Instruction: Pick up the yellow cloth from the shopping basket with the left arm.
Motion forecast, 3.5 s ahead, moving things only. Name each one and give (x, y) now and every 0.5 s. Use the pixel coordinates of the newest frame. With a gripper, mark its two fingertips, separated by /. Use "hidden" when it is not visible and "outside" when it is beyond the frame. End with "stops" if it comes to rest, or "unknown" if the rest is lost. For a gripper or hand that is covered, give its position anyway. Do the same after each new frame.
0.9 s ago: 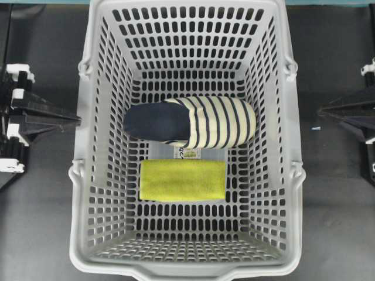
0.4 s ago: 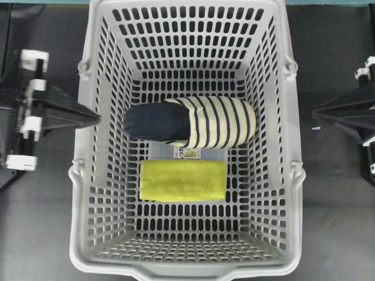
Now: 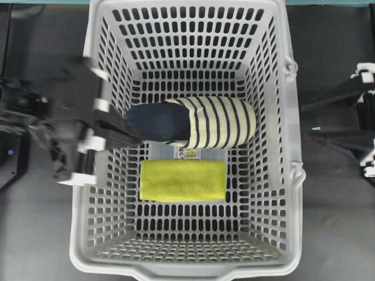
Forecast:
yellow cloth: (182, 180) (182, 180) (182, 180) (183, 173) (184, 165) (185, 155) (185, 144) (185, 144)
left gripper: (141, 139)/(141, 142) (170, 168)/(169, 172) (180, 164)/(176, 193) (182, 160)/(178, 181) (183, 156)/(181, 168) (184, 149)/(182, 156) (184, 138)/(183, 145) (184, 139)/(183, 146)
right gripper: (301, 107)/(305, 134) (300, 101)/(306, 139) (300, 101)/(306, 139) (304, 100)/(309, 138) (307, 100)/(313, 138) (310, 99)/(315, 137) stops

